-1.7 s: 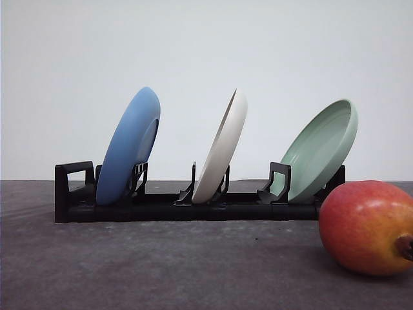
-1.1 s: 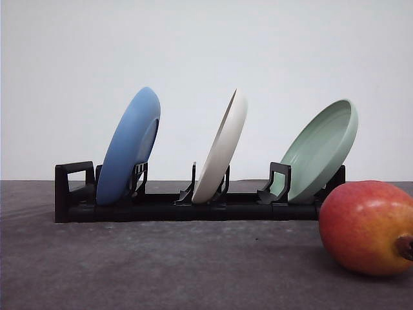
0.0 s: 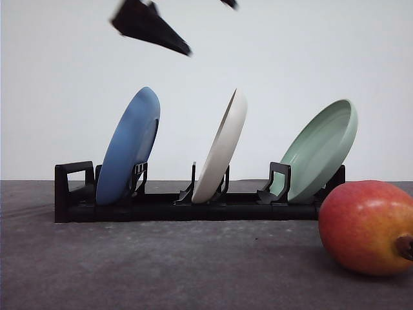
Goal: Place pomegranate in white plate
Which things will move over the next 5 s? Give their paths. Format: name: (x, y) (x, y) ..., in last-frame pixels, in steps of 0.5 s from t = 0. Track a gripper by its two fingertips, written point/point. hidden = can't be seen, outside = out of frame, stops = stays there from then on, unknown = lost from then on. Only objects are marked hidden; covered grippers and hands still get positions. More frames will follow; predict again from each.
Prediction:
white plate: (221, 147) (221, 147) (221, 146) (208, 128) (177, 82) (146, 36) (161, 164) (166, 241) (167, 269) stops
robot's left gripper: (206, 51)/(236, 17) (242, 120)/(276, 105) (261, 122)/(261, 122) (259, 116)/(259, 116) outside outside (220, 158)/(220, 158) outside (220, 303)/outside (218, 177)/(286, 221) (120, 157)/(173, 172)

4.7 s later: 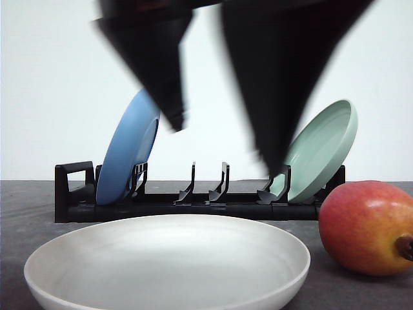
red pomegranate: (369, 228) (369, 228) (369, 228) (369, 228) (357, 197) (233, 174) (190, 215) (182, 226) (179, 227) (165, 231) (176, 228)
robot's left gripper: (200, 146)/(268, 171) (92, 135)/(141, 123) outside outside outside outside outside outside outside outside outside
robot's right gripper: outside outside/(397, 23) (339, 125)/(394, 161) (324, 231)/(384, 250) (335, 241)/(373, 251) (185, 182)/(223, 196) (128, 256)/(185, 266) (106, 232)/(185, 249) (204, 19)/(265, 62) outside outside

